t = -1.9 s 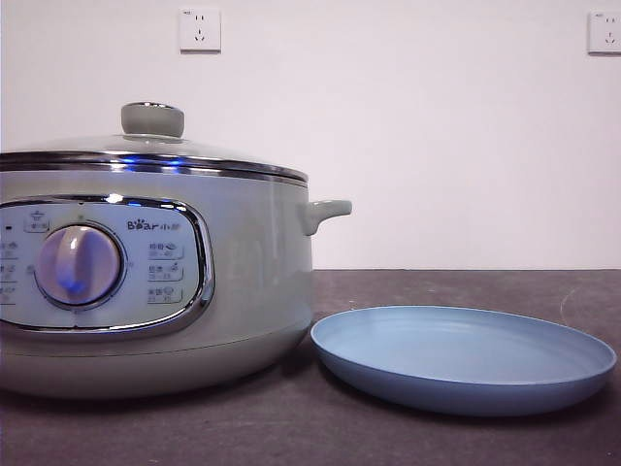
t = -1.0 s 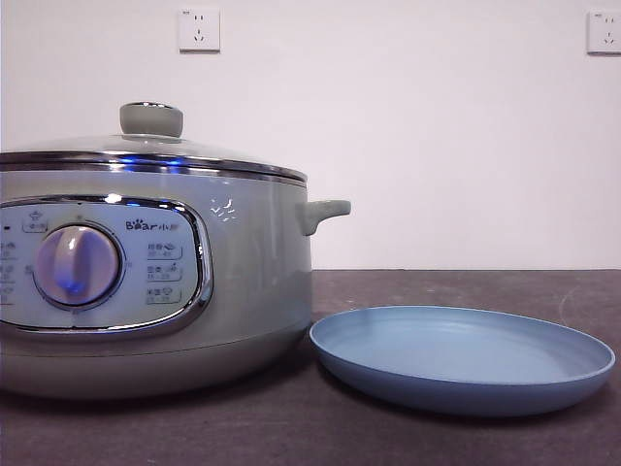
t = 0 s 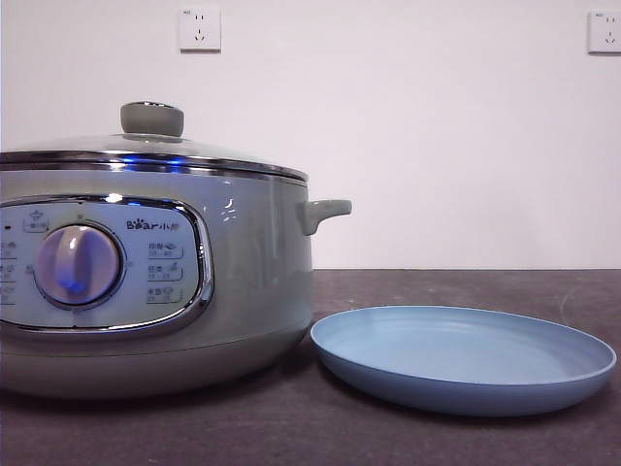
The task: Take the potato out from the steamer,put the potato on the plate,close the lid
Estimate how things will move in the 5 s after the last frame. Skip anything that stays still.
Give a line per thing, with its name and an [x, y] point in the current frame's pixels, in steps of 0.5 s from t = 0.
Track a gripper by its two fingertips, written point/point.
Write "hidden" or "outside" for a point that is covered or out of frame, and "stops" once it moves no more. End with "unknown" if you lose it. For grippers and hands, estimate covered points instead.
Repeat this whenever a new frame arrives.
glass lid with grey knob: [153, 148] [153, 148] [153, 148] [153, 148] [153, 148] [152, 145] [157, 57] hidden hidden hidden hidden
left gripper: outside outside [124, 49]/[178, 21] [136, 102]/[192, 87] [135, 128]/[187, 127] [134, 130]/[183, 132] [141, 25]/[190, 27] outside outside outside outside
right gripper: outside outside outside outside outside outside outside outside outside [98, 112]/[184, 132] [113, 186]/[198, 201]

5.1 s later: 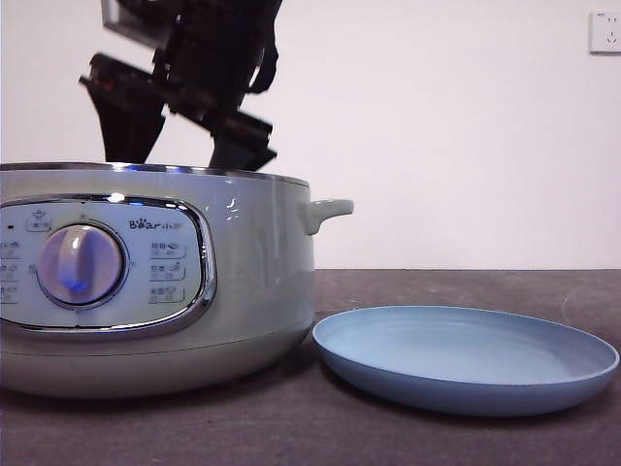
glass lid with grey knob: hidden hidden hidden hidden hidden hidden hidden [175, 1] [144, 97] [148, 141] [155, 144]
orange-brown potato: hidden hidden hidden [461, 18] [479, 253] [477, 327] [470, 331] stops
left gripper: outside outside outside outside outside outside outside outside [132, 64]/[182, 67] [133, 125]/[182, 127] [141, 127]/[191, 130]
right gripper: [116, 206]/[202, 219] [130, 248]/[182, 250] outside [427, 9]/[490, 0] [440, 251]/[495, 245] [434, 323]/[491, 312] [416, 322]/[504, 324] [440, 41]/[522, 75] outside outside outside

